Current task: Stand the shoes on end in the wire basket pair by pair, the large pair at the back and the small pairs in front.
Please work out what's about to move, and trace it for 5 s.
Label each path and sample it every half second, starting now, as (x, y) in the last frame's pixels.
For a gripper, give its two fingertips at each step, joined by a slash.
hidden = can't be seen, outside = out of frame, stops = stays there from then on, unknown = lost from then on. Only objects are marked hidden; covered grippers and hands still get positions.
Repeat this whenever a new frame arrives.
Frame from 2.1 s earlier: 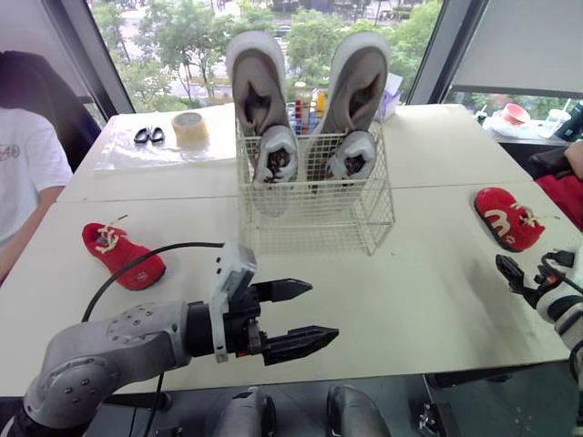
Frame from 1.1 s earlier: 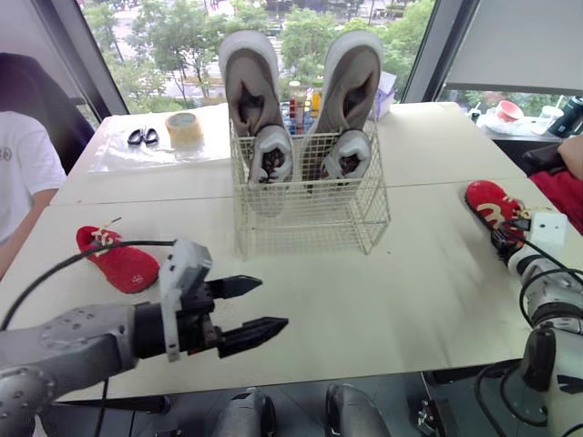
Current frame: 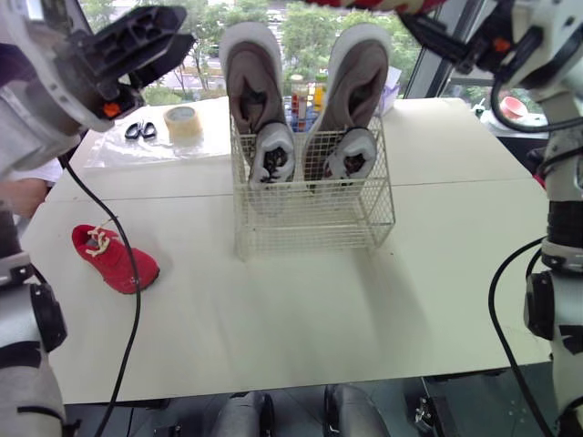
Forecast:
small red shoe: (373, 2) (348, 17) (322, 32) (308, 32) (302, 20) (301, 20) (301, 24) (314, 46) (311, 47) (408, 98) (370, 187)
left gripper: (195, 39)/(185, 11) (217, 44)/(215, 19) (239, 48)/(244, 28) (248, 46)/(256, 28) (248, 40)/(256, 22) (247, 41)/(255, 24) (246, 46)/(254, 29) (258, 73)/(269, 57) (255, 72)/(265, 56) (261, 211)/(271, 229) (236, 217)/(246, 232)
right gripper: (414, 0)/(397, 11) (407, 5)/(377, 42) (399, 11)/(356, 72) (398, 9)/(363, 56) (400, 1)/(387, 9) (403, 0)/(395, 0) (406, 0)/(400, 0) (398, 5)/(401, 0) (394, 5)/(397, 0) (426, 25)/(409, 50) (353, 146)/(352, 174)

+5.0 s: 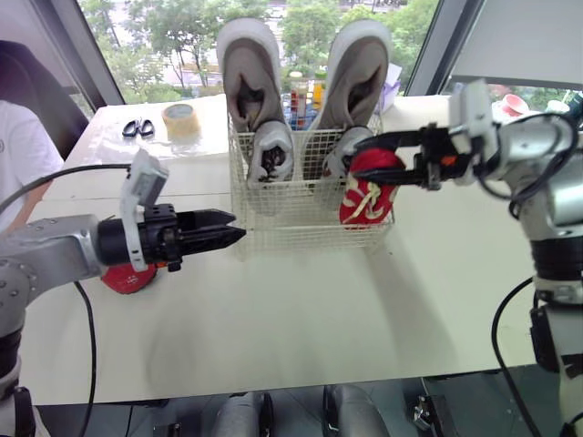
small red shoe: (370, 187) (362, 198) stops
small red shoe: (113, 260) (113, 260) (113, 260) (112, 260) (111, 259) (110, 259) (170, 96) (262, 150) (276, 189) (271, 198) (264, 201)
left gripper: (236, 217)/(246, 232) (225, 211)/(235, 225) (165, 197)/(180, 208) (143, 208)/(155, 219) (121, 220)/(131, 229) (98, 232)/(106, 239) (137, 66)/(150, 80) (240, 117)/(252, 132) (261, 164)/(271, 180) (244, 174)/(265, 194) (218, 216)/(243, 236)
right gripper: (353, 146)/(352, 174) (343, 158)/(346, 209) (361, 100)/(363, 163) (359, 151)/(369, 212) (358, 201)/(374, 261) (356, 251)/(379, 310) (359, 211)/(372, 261) (349, 206)/(363, 257) (352, 202)/(363, 252) (352, 200)/(362, 250) (355, 214)/(365, 262)

